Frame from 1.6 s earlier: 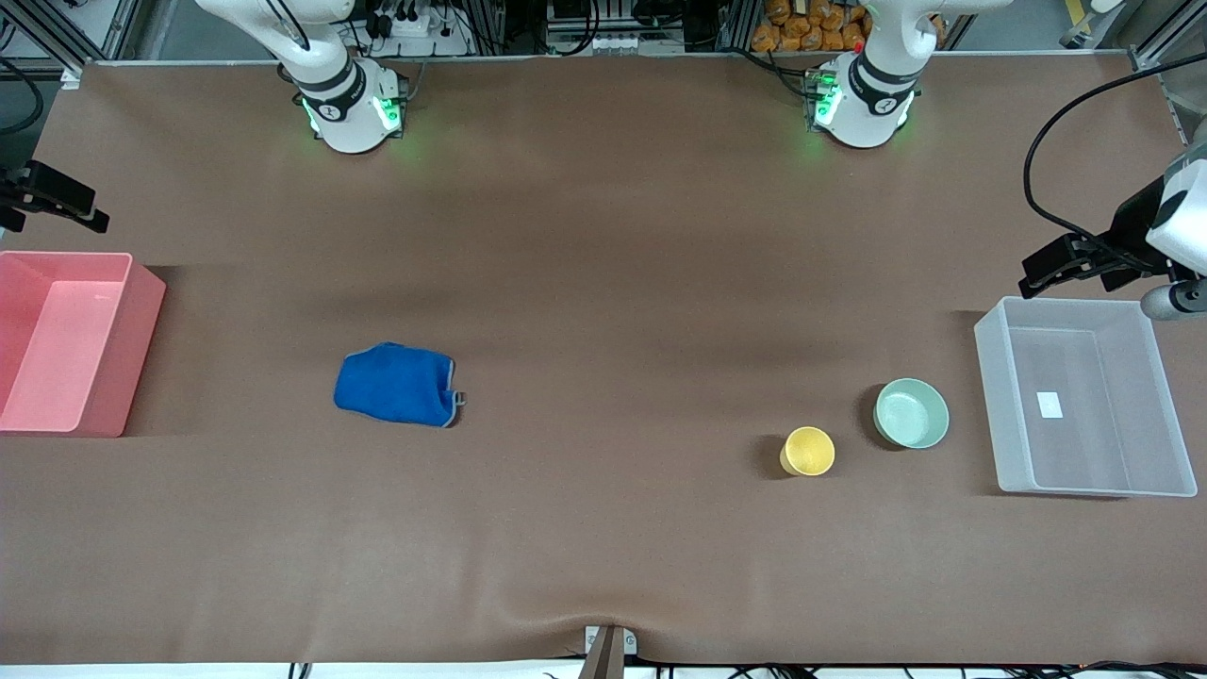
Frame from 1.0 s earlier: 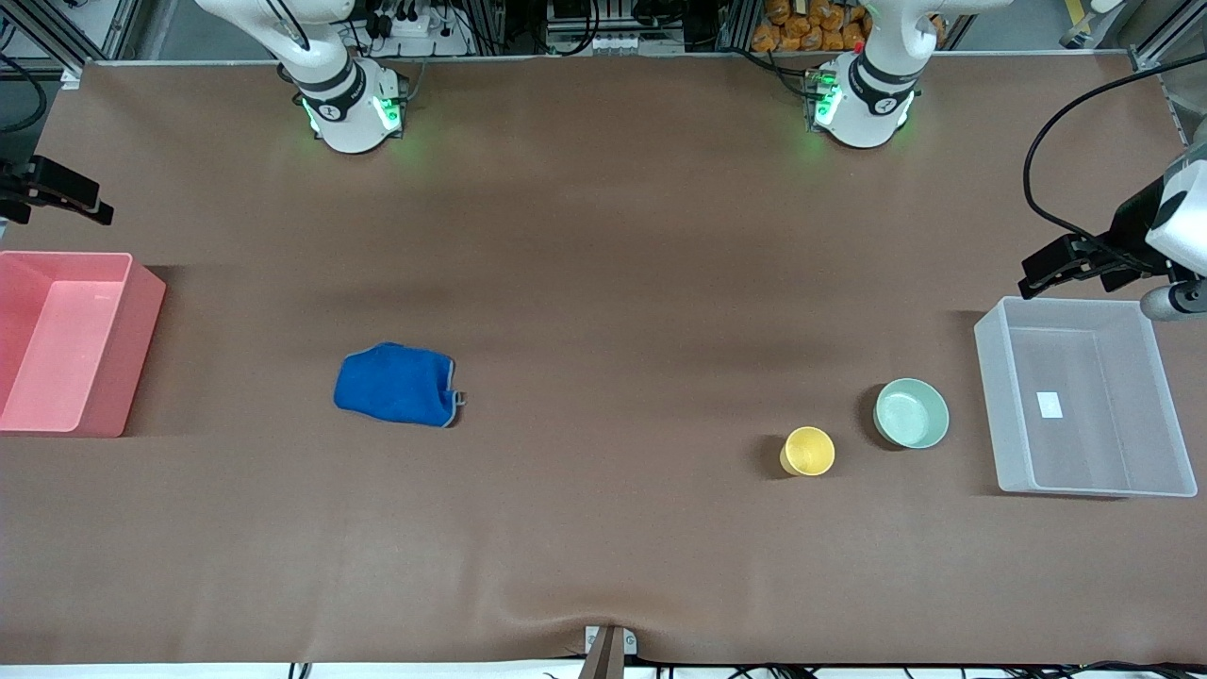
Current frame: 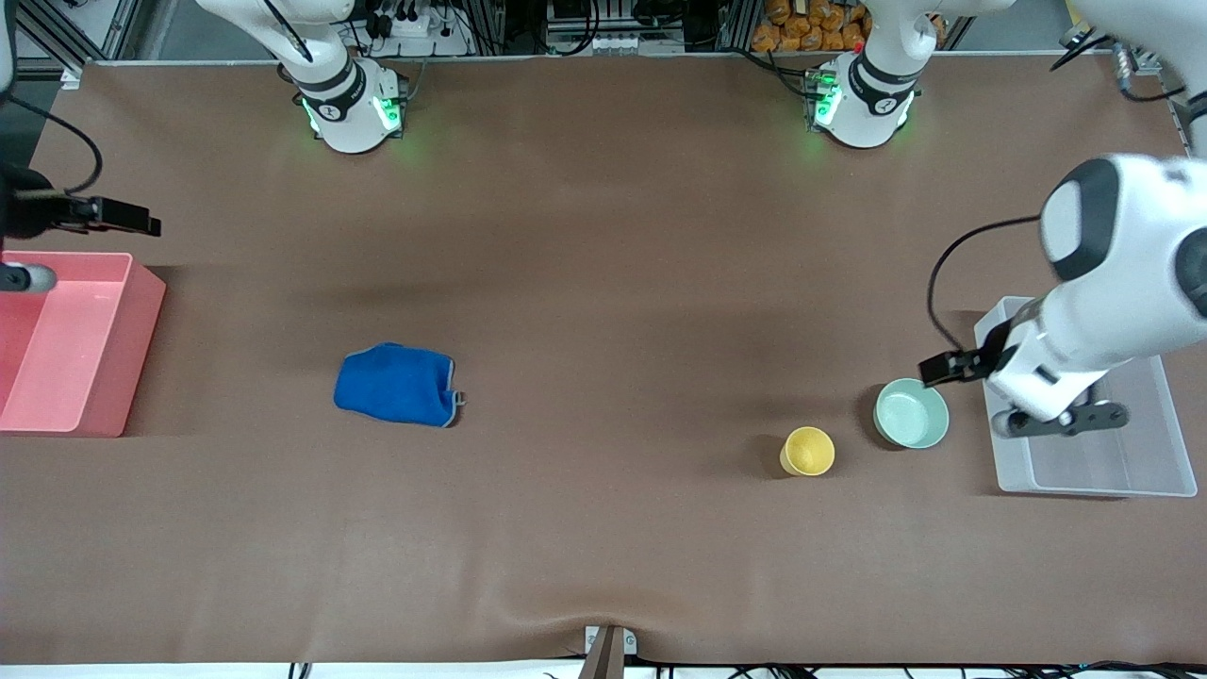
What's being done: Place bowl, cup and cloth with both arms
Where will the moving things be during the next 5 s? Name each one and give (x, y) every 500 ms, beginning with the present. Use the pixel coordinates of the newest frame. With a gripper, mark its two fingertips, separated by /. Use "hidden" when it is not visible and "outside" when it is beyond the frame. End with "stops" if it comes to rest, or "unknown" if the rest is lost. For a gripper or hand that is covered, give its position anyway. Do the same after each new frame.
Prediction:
yellow cup: (807, 451) (807, 451) (807, 451) (807, 451) (808, 451) (811, 453) (841, 454) (928, 430) (1030, 386) (1080, 362) (1074, 378)
robot's left gripper: (927, 381)/(991, 375) (862, 423)/(918, 412) (831, 437)/(884, 425) (830, 445)/(876, 435) (818, 450)/(860, 440) (830, 449)/(839, 446) (849, 458)/(850, 458) (949, 427)/(951, 427) (1057, 392)/(1058, 392) (1116, 355)/(1117, 355) (1112, 376)/(1114, 376)
robot's right gripper: (92, 227)/(158, 228) (120, 271)/(182, 272) (173, 318)/(232, 313) (277, 389)/(328, 383) (314, 402)/(361, 400) (320, 404)/(363, 410) (334, 400)/(376, 405) (349, 393)/(390, 397) (362, 394)/(385, 396) (371, 396)/(374, 397) (342, 406)/(345, 406)

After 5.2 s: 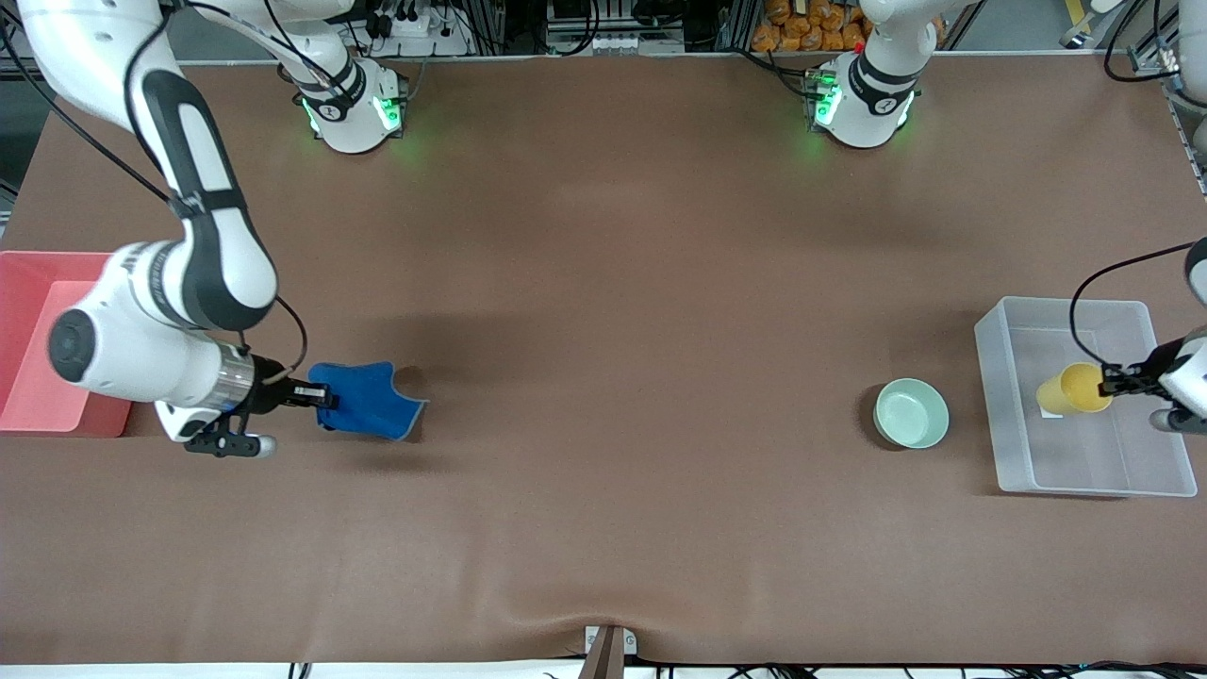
blue cloth: (366, 400) (284, 330) (186, 267) (100, 274) (35, 286) (37, 295) (48, 295) (59, 306) (64, 328) (63, 353) (64, 355)
yellow cup: (1075, 390) (1066, 413) (1060, 430) (1060, 431) (1060, 432) hidden (1060, 432) stops
mint green bowl: (911, 413) (911, 413) (911, 413) (911, 413) (911, 413) (911, 413) (911, 413) (911, 413) (910, 418) (919, 428) (999, 415)
robot's left gripper: (1103, 392)/(1104, 392) (1087, 424)/(1088, 424) (1083, 434)/(1084, 434) (1066, 440)/(1098, 444) (1083, 427)/(1116, 431) (998, 439)/(1033, 437) (952, 439)/(983, 436) (939, 434)/(968, 430) (920, 423)/(942, 420) (944, 425)/(946, 425) (1035, 413)/(1037, 412)
robot's right gripper: (330, 400)/(334, 400) (271, 339)/(275, 339) (120, 257)/(125, 257) outside outside outside (2, 296)/(6, 295) (35, 304)/(39, 303) (29, 342)/(33, 341) (32, 366)/(37, 365) (34, 370)/(38, 368)

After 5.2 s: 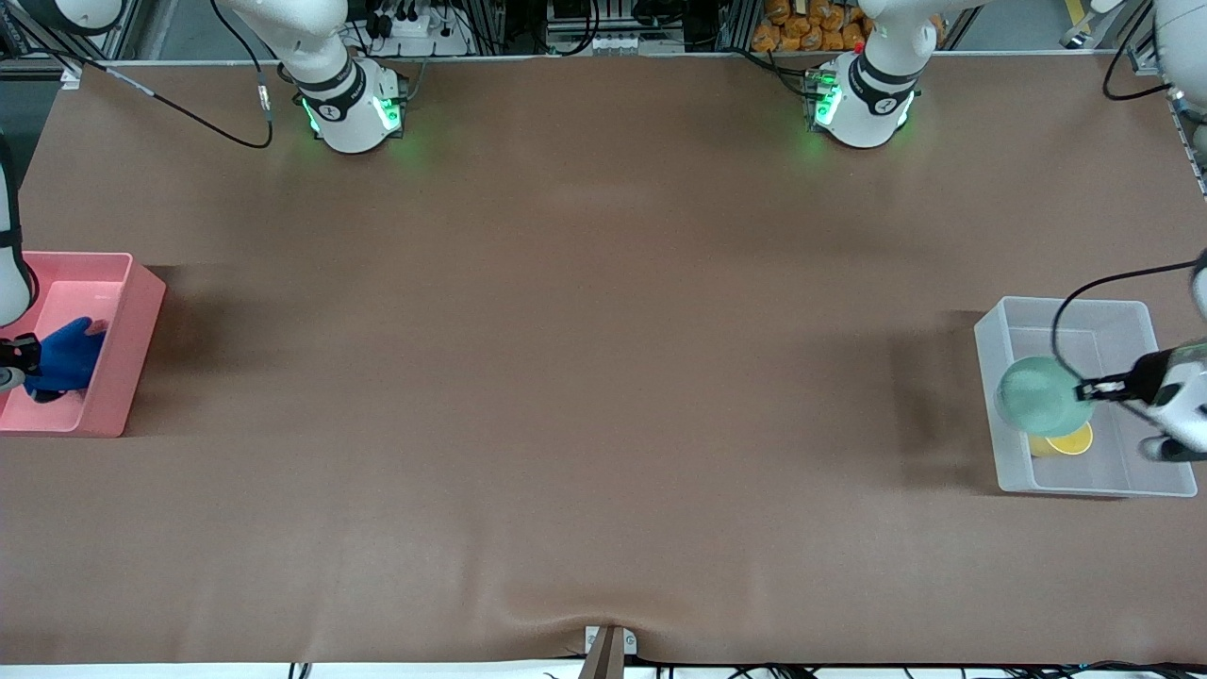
mint green bowl: (1045, 396) (1080, 365) (1068, 364) (1054, 366) stops
robot's left gripper: (1079, 394)/(1081, 394) (1118, 365)/(1120, 365) (1102, 367)/(1104, 367) (1085, 369)/(1087, 369) (1080, 371)/(1091, 372) (1114, 373)/(1153, 380) (1088, 374)/(1154, 379) (1027, 384)/(1095, 383) (1064, 326)/(1136, 321) (1080, 302)/(1155, 297) (1087, 302)/(1163, 297)
robot's right gripper: (31, 374)/(35, 372) (12, 381)/(17, 379) outside/(31, 376) outside/(36, 365) outside/(60, 334) (47, 325)/(114, 305) (57, 301)/(125, 293) (60, 273)/(128, 278) (54, 226)/(125, 231) (64, 225)/(136, 227) (35, 211)/(111, 213)

